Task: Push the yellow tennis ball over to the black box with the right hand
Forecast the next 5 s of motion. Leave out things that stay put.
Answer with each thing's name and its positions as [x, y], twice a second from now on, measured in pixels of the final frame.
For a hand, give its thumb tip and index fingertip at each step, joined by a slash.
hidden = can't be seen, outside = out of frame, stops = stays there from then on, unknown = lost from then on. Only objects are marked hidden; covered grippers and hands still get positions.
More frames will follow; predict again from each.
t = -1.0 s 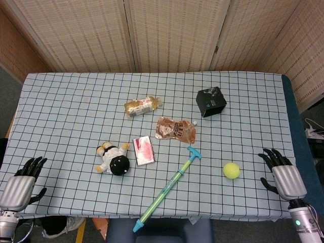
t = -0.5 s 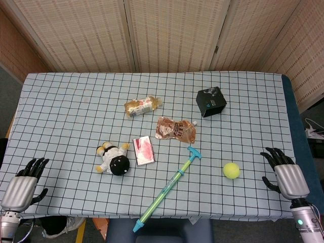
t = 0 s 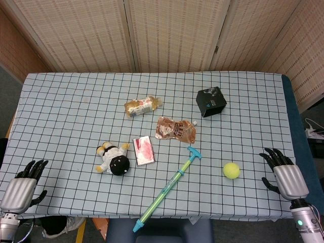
yellow tennis ball: [231, 171] [231, 171] [231, 171] [231, 171] [231, 170] [228, 161] [225, 154] [224, 148] [221, 143] [219, 137] [216, 134]
left robot hand: [46, 191]/[48, 161] [47, 192]/[49, 162] [49, 193]/[52, 164] [49, 194]/[51, 165] [49, 194]/[52, 166] [50, 195]/[53, 166] stops
right robot hand: [263, 178]/[260, 154] [262, 177]/[254, 173] [247, 186]/[243, 187] [240, 191]/[236, 191] [236, 188]/[233, 188] [233, 180]/[231, 180] [230, 173]/[227, 172] [230, 167]/[227, 166] [228, 160]/[226, 159] [227, 154]/[225, 153] [224, 150]/[222, 149]

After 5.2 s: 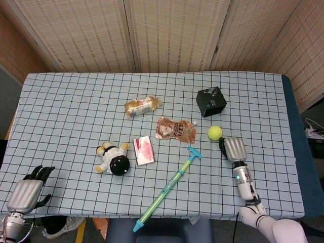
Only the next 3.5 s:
yellow tennis ball: [215, 133] [212, 131] [209, 126] [208, 123] [207, 119] [206, 114] hidden hidden
right robot hand: [223, 150]/[221, 148] [215, 148]/[212, 147] [210, 144]/[208, 143] [208, 141]/[205, 137] [208, 138]/[204, 127] [209, 136]/[205, 117] [206, 137]/[205, 115] [205, 138]/[207, 114]

